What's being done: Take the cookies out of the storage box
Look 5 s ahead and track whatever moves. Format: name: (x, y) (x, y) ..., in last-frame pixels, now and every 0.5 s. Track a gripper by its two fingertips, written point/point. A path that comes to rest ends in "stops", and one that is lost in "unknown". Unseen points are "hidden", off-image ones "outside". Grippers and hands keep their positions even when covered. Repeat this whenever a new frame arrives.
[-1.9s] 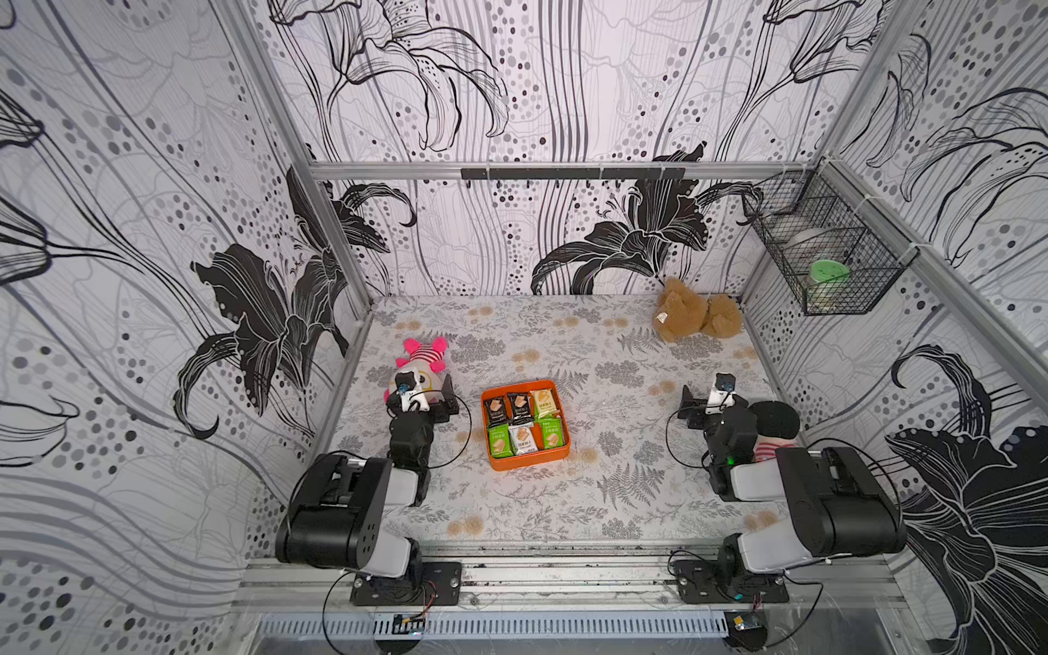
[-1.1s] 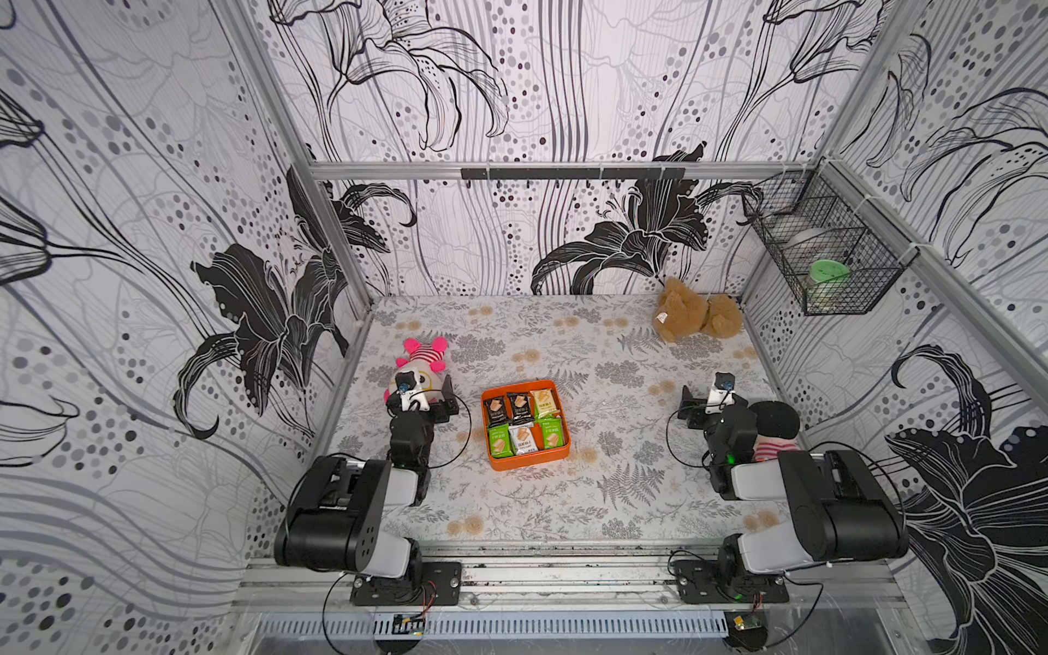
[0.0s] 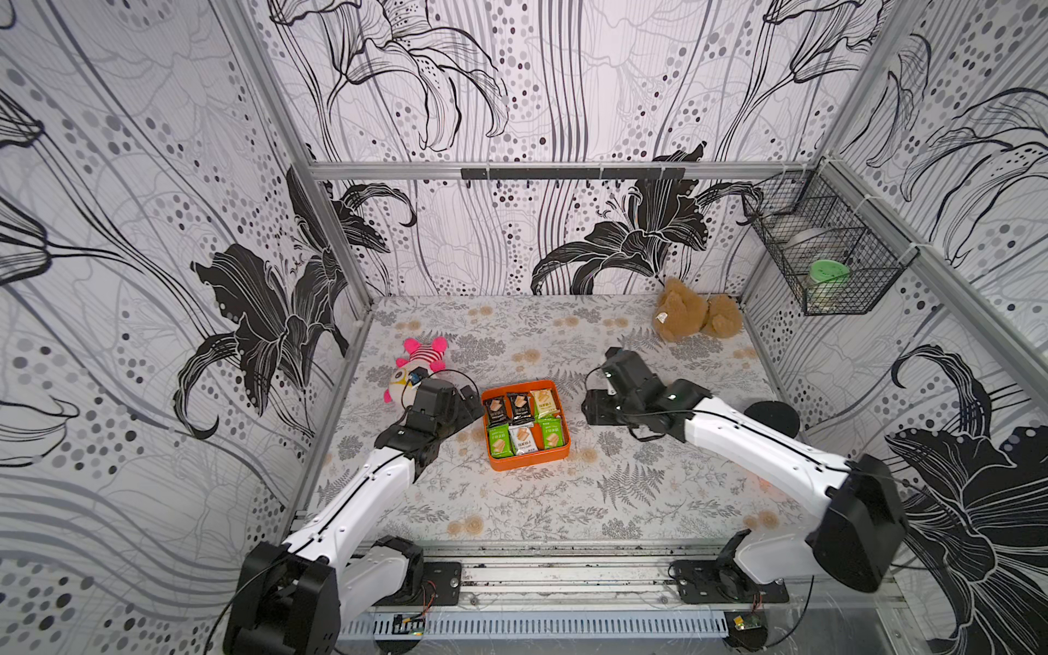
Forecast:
orange storage box: (524, 424) (524, 424) (524, 424) (524, 424) (529, 428) (552, 449) stops
pale yellow cookie packet: (544, 403) (544, 403) (544, 403) (544, 404) (548, 408) (568, 427) stops
green cookie packet: (552, 432) (552, 432) (552, 432) (552, 432) (557, 436) (580, 457) stops
left gripper: (481, 406)/(465, 401) (480, 429)/(465, 418) (480, 429)/(465, 418) (480, 428)/(465, 417) (481, 427)/(466, 416) (485, 427)/(470, 416) (495, 431)/(484, 420) (506, 434)/(498, 424) stops
right gripper: (585, 414)/(588, 398) (550, 413)/(547, 396) (549, 414)/(545, 400) (549, 416)/(546, 401) (555, 421)/(551, 406) (576, 439)/(571, 424) (570, 430)/(566, 416) (563, 421)/(560, 408) (565, 424)/(561, 411) stops

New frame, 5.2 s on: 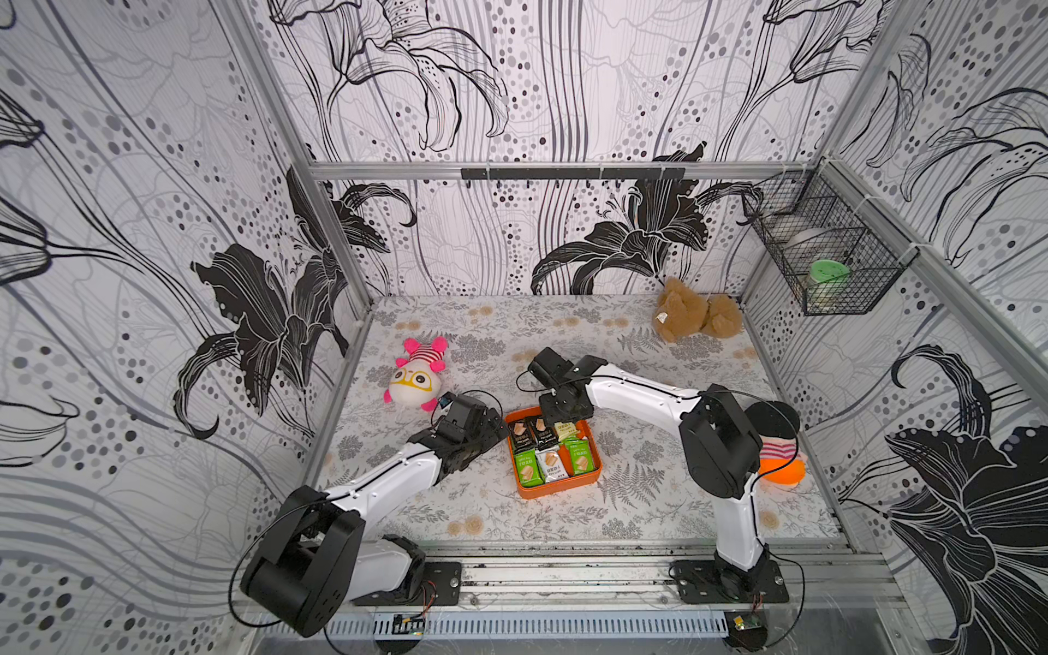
pale yellow cookie packet: (567, 431) (567, 431) (568, 431) (568, 430) (570, 425) (586, 407) (603, 388) (611, 377) (609, 378) (608, 377) hidden
right gripper: (567, 429)/(563, 416) (568, 431)/(565, 418) (568, 431)/(565, 421) (568, 430)/(566, 423) (570, 424)/(568, 417) (587, 405)/(585, 399) (604, 386)/(602, 381) (613, 376)/(611, 371) (609, 376)/(608, 368) (591, 390)/(588, 378) (566, 419)/(563, 406)

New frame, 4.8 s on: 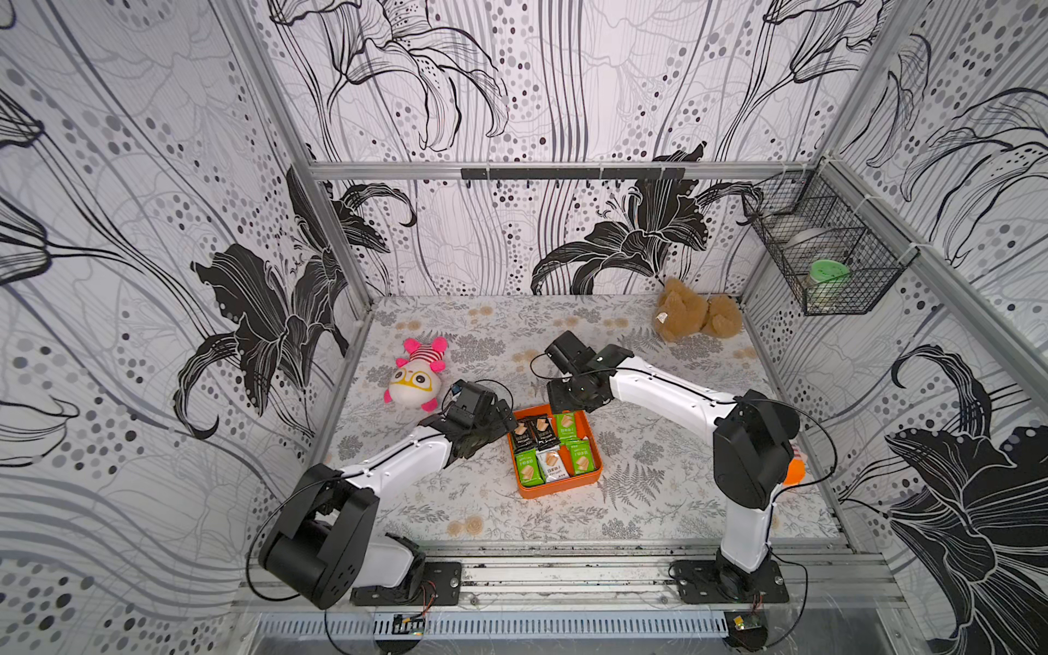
green cookie packet: (567, 426) (567, 429) (567, 431) (568, 433) (568, 434) (567, 431) (565, 422) (592, 406) (624, 387) (631, 377) (630, 376)
right gripper: (565, 414)/(562, 401) (568, 427)/(565, 413) (570, 434)/(567, 421) (570, 434)/(568, 425) (570, 434)/(568, 427) (568, 430)/(567, 424) (566, 420)/(564, 414) (594, 405)/(592, 398) (624, 384)/(623, 377) (631, 373)/(629, 367) (630, 373)/(629, 365)

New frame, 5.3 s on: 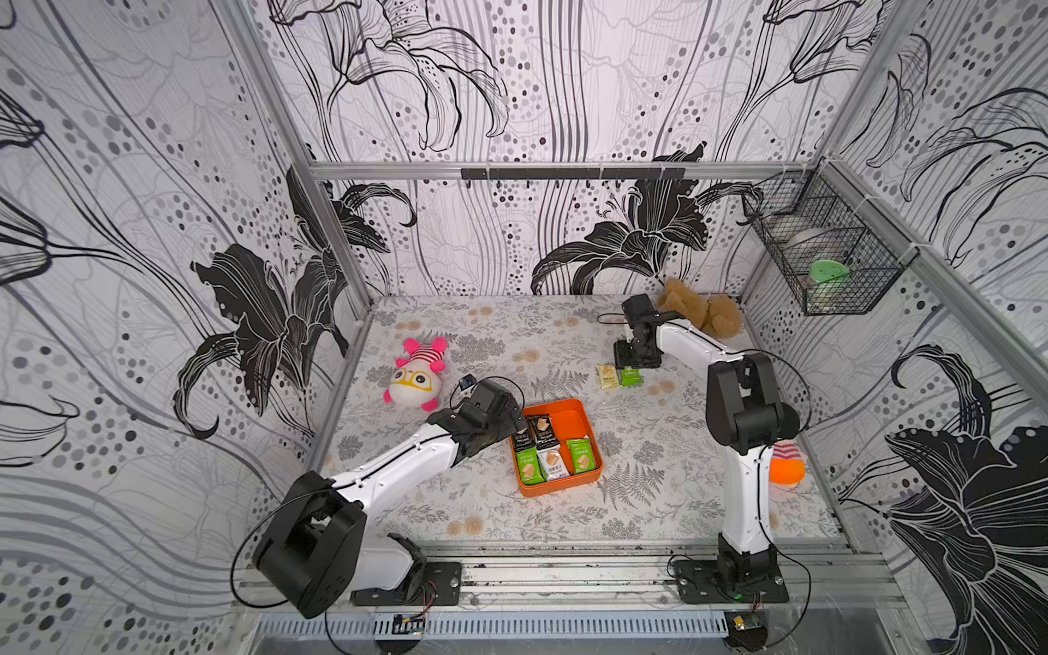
right gripper: (630, 373)/(629, 364) (616, 398)/(614, 386) (589, 440)/(587, 427) (580, 461)/(576, 448) (580, 463)/(577, 450) (579, 462)/(576, 452) (579, 460)/(576, 452) (581, 460)/(579, 454) (581, 460)/(580, 454) (577, 450)/(576, 444) (573, 440)/(571, 433)

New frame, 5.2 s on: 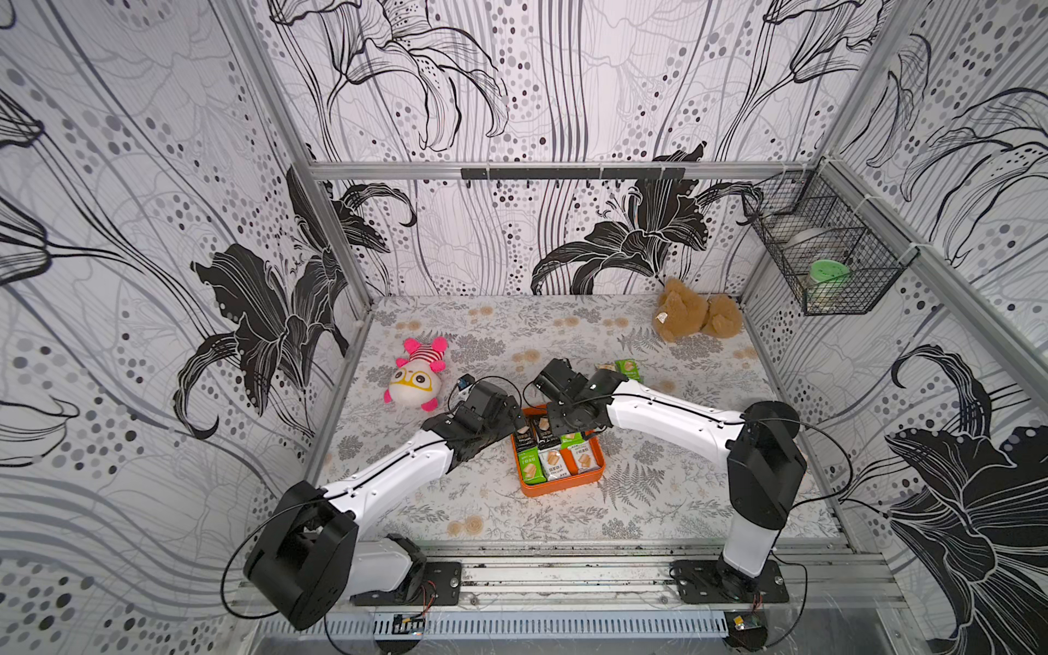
green cookie packet: (571, 437) (625, 394) (645, 378) (651, 372) (649, 368) hidden (649, 365) stops
right gripper: (571, 436)/(570, 429) (625, 391)/(623, 384) (646, 376)/(644, 369) (652, 372)/(650, 365) (648, 374)/(646, 364) (621, 398)/(618, 386) (584, 441)/(581, 428) (582, 458)/(577, 445) stops

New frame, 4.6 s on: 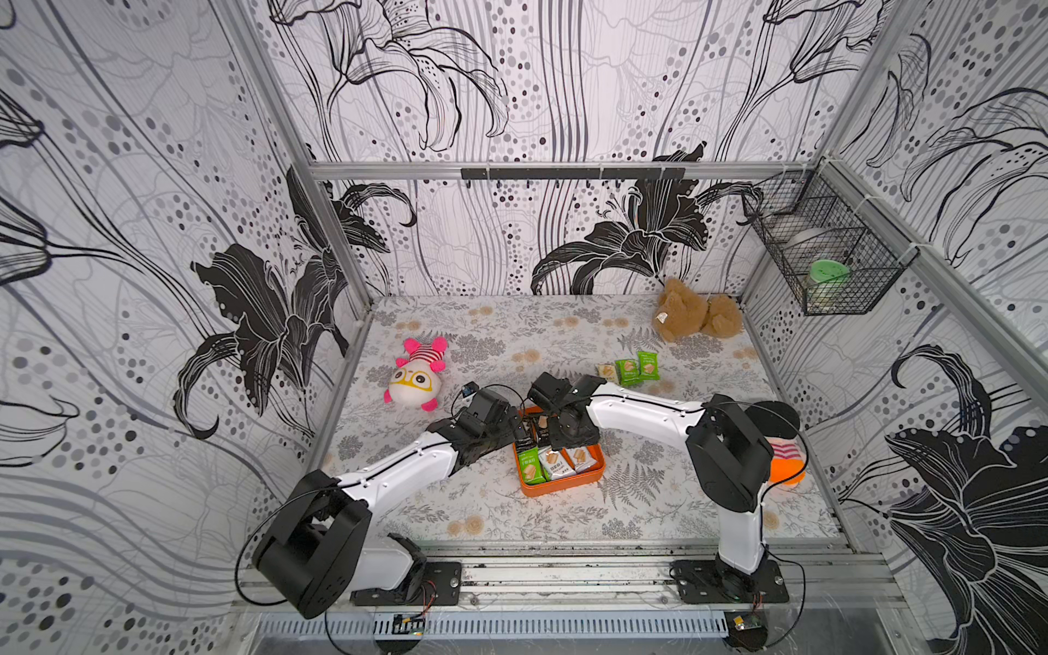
white cookie packet: (580, 457) (580, 457) (580, 458) (580, 460) (585, 455) (582, 422) (615, 393) (622, 398) (617, 406) stops
right gripper: (575, 450)/(571, 439) (577, 453)/(572, 441) (580, 457)/(576, 447) (578, 458)/(576, 452) (583, 454)/(581, 447) (582, 421)/(580, 414) (615, 392)/(614, 385) (622, 396)/(620, 390) (619, 405)/(617, 398) (618, 399)/(616, 389) (617, 395)/(616, 383)

